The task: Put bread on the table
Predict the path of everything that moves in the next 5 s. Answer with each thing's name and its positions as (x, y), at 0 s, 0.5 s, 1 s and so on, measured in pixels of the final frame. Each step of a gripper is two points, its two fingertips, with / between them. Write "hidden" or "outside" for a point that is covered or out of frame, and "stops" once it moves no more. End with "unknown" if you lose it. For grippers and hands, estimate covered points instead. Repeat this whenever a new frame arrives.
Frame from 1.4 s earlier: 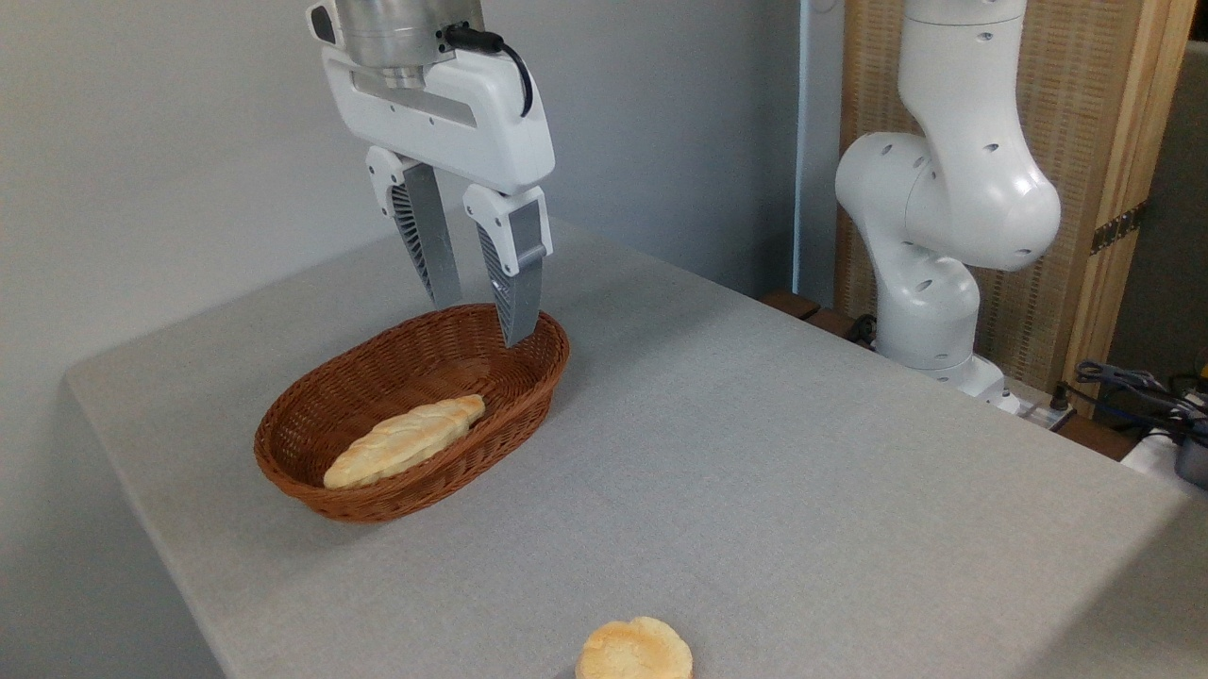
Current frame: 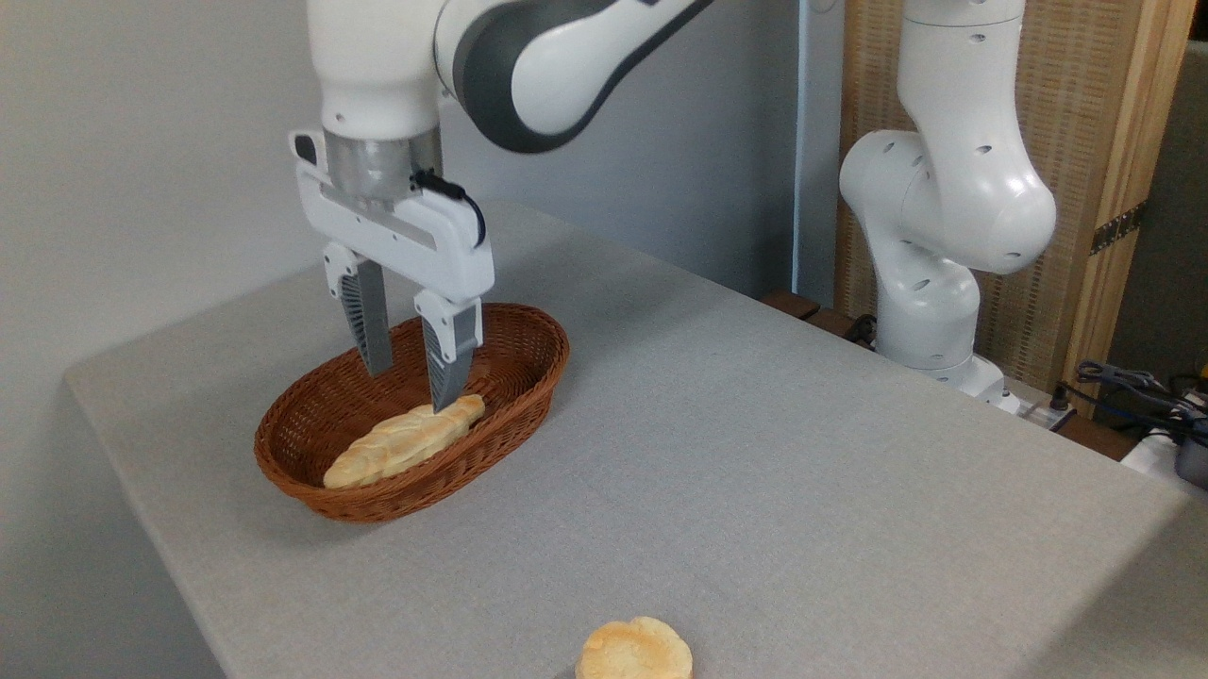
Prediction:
braided bread loaf: (404, 443) (405, 444) (405, 445) (406, 444) (413, 419) (467, 385) (557, 399) (726, 508) (763, 537) stops
robot gripper: (379, 372)/(446, 407) (385, 390)/(449, 427) (390, 409)/(453, 447) (401, 422)/(449, 451) (417, 401)/(451, 421) (470, 364)/(505, 385) (559, 376)/(599, 400) (557, 372)/(623, 409) (475, 327)/(543, 369) (440, 305)/(505, 346) (421, 303)/(485, 345)

